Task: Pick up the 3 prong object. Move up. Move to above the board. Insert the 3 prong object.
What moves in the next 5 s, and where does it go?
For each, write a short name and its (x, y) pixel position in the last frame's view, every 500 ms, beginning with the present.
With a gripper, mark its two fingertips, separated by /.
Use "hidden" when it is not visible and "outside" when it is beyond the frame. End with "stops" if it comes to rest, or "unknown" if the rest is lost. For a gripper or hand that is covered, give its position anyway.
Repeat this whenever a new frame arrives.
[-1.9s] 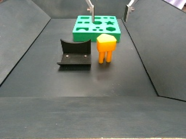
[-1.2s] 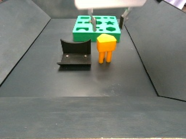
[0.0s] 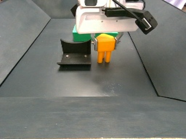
orange three-prong block: (105, 47) (105, 46) (105, 45) (106, 38) (108, 23) (110, 8) (112, 1) hidden hidden hidden hidden
gripper: (100, 49)/(109, 49) (100, 49)/(109, 48) (100, 49)/(110, 48) (101, 40)/(111, 39) (101, 25)/(112, 25) (103, 6)/(116, 7) outside outside outside outside outside

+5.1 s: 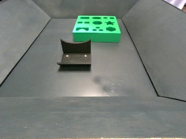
orange three-prong block: hidden hidden hidden hidden hidden (94, 1) (92, 3) (92, 10) (93, 13) (95, 16) (97, 17)
gripper: outside outside outside outside outside outside (87, 1)/(96, 1) (88, 10)/(96, 10) (89, 12)/(97, 12) (91, 16)/(99, 16) (93, 17)/(101, 16)

